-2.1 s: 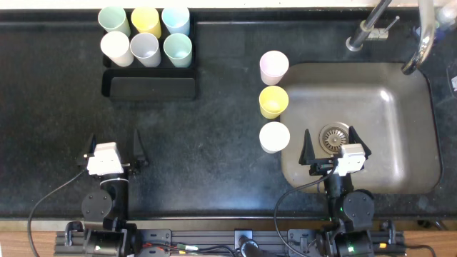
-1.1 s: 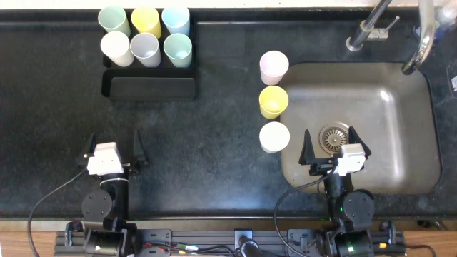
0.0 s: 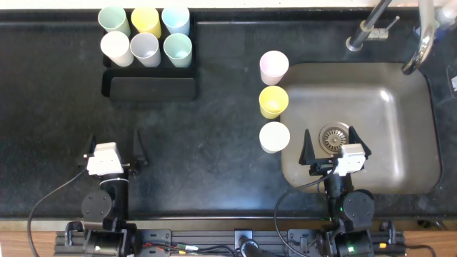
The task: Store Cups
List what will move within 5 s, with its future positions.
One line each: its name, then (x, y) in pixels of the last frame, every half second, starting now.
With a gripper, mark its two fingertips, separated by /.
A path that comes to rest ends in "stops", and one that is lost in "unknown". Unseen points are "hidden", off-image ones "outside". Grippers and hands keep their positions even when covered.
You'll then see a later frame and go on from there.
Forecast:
pink cup: (273, 68) (273, 68) (273, 68) (273, 68) (273, 68) (273, 68) (269, 57) (262, 39) (209, 49) (144, 67) (118, 79)
robot's left gripper: (94, 134)/(134, 130) (87, 79)/(138, 87) (162, 58)/(208, 58) (231, 61)/(271, 58) (242, 71)/(277, 66) (244, 72)/(273, 68) (257, 69)/(262, 68) (250, 50)/(250, 49) (77, 2)/(78, 2) (94, 70)/(94, 69) (101, 84)/(102, 84)

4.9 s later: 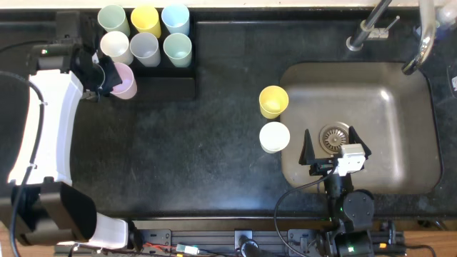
yellow cup: (273, 102) (273, 102) (273, 102) (273, 102) (273, 102) (273, 102) (273, 102) (273, 102) (273, 102) (272, 97) (164, 25)
robot's left gripper: (104, 85)/(105, 85) (101, 81)/(101, 80) (99, 81)/(99, 81) (100, 81)/(101, 80) (93, 86)/(110, 78) (106, 23)/(142, 9) (224, 77)/(259, 72) (241, 102)/(272, 99) (260, 100)/(264, 100) (258, 96)/(258, 96) (142, 34)/(142, 34)

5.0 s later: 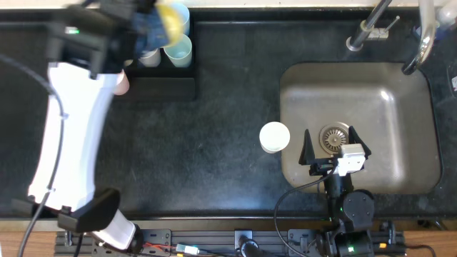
yellow cup: (164, 25) (128, 70) (132, 69) (136, 71) (139, 74) (142, 76) stops
robot's left gripper: (142, 34)/(142, 34) (114, 78)/(115, 78) (126, 84)/(126, 84) (131, 86)/(131, 85) (138, 88)/(138, 88) (141, 90)/(141, 90) (143, 96)/(144, 84) (115, 82)/(116, 49) (51, 35)/(89, 18) (100, 114)/(140, 118) (112, 125)/(150, 129)

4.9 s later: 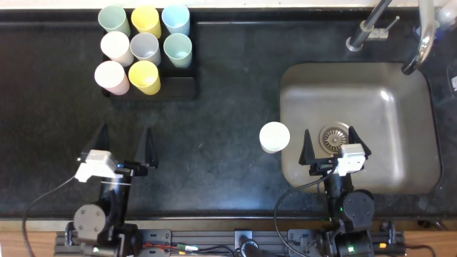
white cup: (274, 137) (274, 137) (274, 137) (274, 137) (274, 137) (274, 137) (274, 137) (274, 137) (273, 136) (270, 132) (267, 129)
robot's left gripper: (107, 123)/(146, 127) (120, 132)/(157, 135) stops
robot's right gripper: (308, 130)/(349, 126) (308, 130)/(349, 126) (308, 130)/(349, 126) (308, 130)/(349, 126) (308, 130)/(349, 126) (310, 125)/(351, 122) (316, 108)/(364, 102) (289, 136)/(325, 133) (279, 139)/(314, 135) (277, 137)/(301, 134) (287, 134)/(288, 134)

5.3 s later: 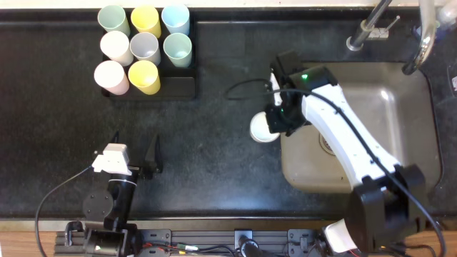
white cup: (266, 127) (218, 78) (191, 74) (186, 79) (184, 80) (184, 81) (182, 79) stops
robot's right gripper: (278, 125)/(278, 125) (238, 55)/(238, 55) (208, 75)/(208, 75) (199, 74)/(199, 74) (198, 76)/(198, 76) (198, 79)/(199, 79) (197, 77)/(197, 77) (196, 78)/(197, 78) (194, 79)/(201, 78) (206, 55)/(225, 49) (306, 75)/(354, 59)

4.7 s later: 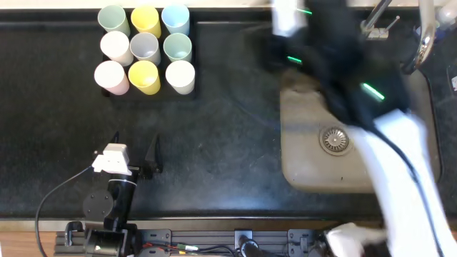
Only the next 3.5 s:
robot's right gripper: (251, 32)/(281, 20) (305, 113)/(354, 97) (302, 126)/(349, 111) (299, 126)/(342, 115) (303, 130)/(345, 122) (301, 133)/(341, 125) stops

